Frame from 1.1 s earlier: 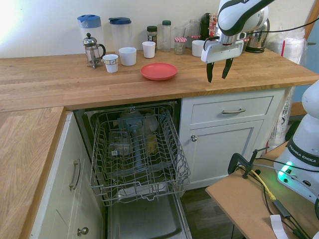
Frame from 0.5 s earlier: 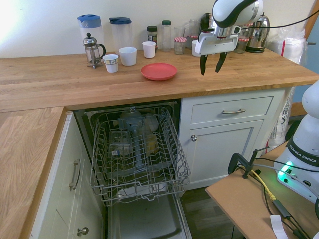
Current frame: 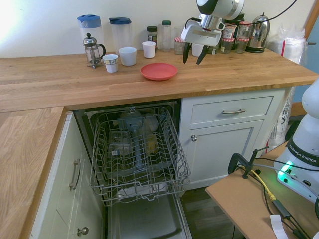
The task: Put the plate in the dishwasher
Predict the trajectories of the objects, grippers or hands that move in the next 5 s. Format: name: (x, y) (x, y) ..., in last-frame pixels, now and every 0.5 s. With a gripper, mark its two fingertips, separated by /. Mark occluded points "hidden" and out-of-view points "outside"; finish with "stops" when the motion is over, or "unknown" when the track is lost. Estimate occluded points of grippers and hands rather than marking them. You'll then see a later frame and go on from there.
red plate: (159, 71) (159, 71) (159, 71) (159, 71) (159, 71) (158, 71) (157, 69) (157, 62) (150, 55) (136, 58) (127, 68)
robot gripper: (184, 63)/(197, 64) (174, 64)/(187, 66) (168, 65)/(180, 68) (166, 67)/(179, 70) (167, 69)/(177, 71) (169, 70)/(176, 71) (170, 66)/(174, 66) (169, 56)/(172, 55) (161, 44)/(163, 42) (142, 41)/(143, 39) (126, 48)/(127, 47)

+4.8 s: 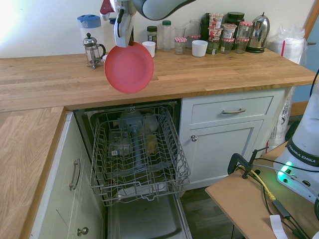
red plate: (129, 68) (124, 71) (122, 93) (120, 117) (120, 121) hidden hidden (122, 149) (122, 152) (123, 155) (123, 155)
robot gripper: (129, 47)/(130, 46) (122, 51)/(123, 50) (118, 77)/(119, 75) (116, 104)/(116, 102) (114, 112)/(115, 110) (115, 126)/(116, 125) (117, 136)/(118, 134) (117, 142)/(118, 140) (117, 146)/(118, 144) (117, 149)/(118, 147) (117, 150)/(118, 148)

